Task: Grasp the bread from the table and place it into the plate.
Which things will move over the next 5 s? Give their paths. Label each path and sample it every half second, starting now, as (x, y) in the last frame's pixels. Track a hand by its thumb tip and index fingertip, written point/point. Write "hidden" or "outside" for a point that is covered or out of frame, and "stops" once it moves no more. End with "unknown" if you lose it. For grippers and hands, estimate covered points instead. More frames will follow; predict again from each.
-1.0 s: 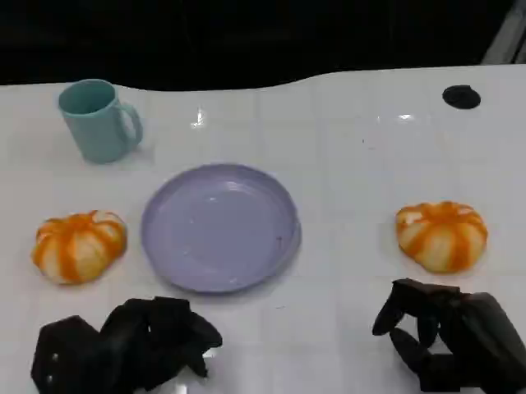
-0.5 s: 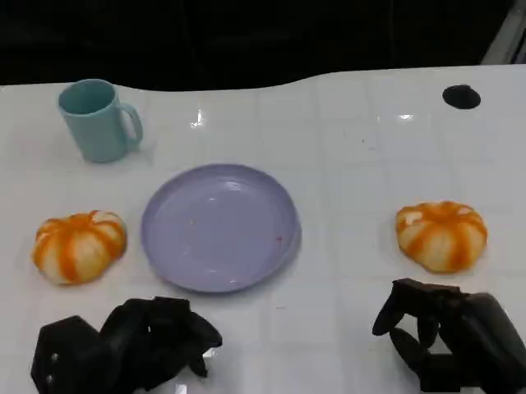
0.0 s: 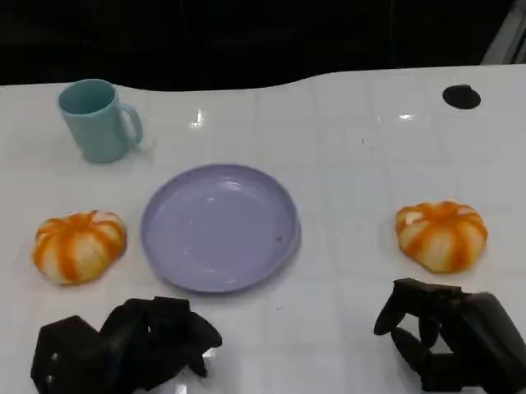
orange striped bread: (441, 236) (441, 236) (441, 236) (441, 236) (441, 236) (442, 236) (443, 235) (430, 228) (397, 210) (341, 204) (270, 207)
right robot hand: (393, 329)/(376, 332) (390, 320)/(372, 321) (401, 303)/(387, 267) (412, 285)/(403, 214) (422, 273)/(410, 184) (427, 269)/(411, 195) (429, 268)/(416, 213) (419, 260)/(407, 218) (392, 244)/(377, 204) (340, 239)/(322, 200) (273, 242)/(251, 202)

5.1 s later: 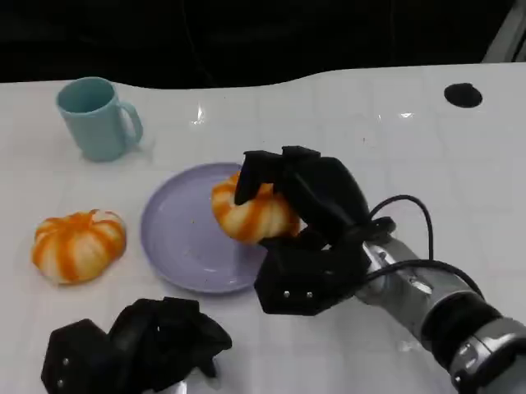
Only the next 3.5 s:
orange striped bread: (256, 208) (230, 223) (234, 236) stops
right robot hand: (260, 242)/(237, 203) (235, 256)/(205, 199) (231, 252)/(204, 173) (273, 272)/(249, 211) (326, 298)/(304, 266) (378, 325)/(360, 321) (392, 326)/(375, 328) (397, 321)/(380, 323)

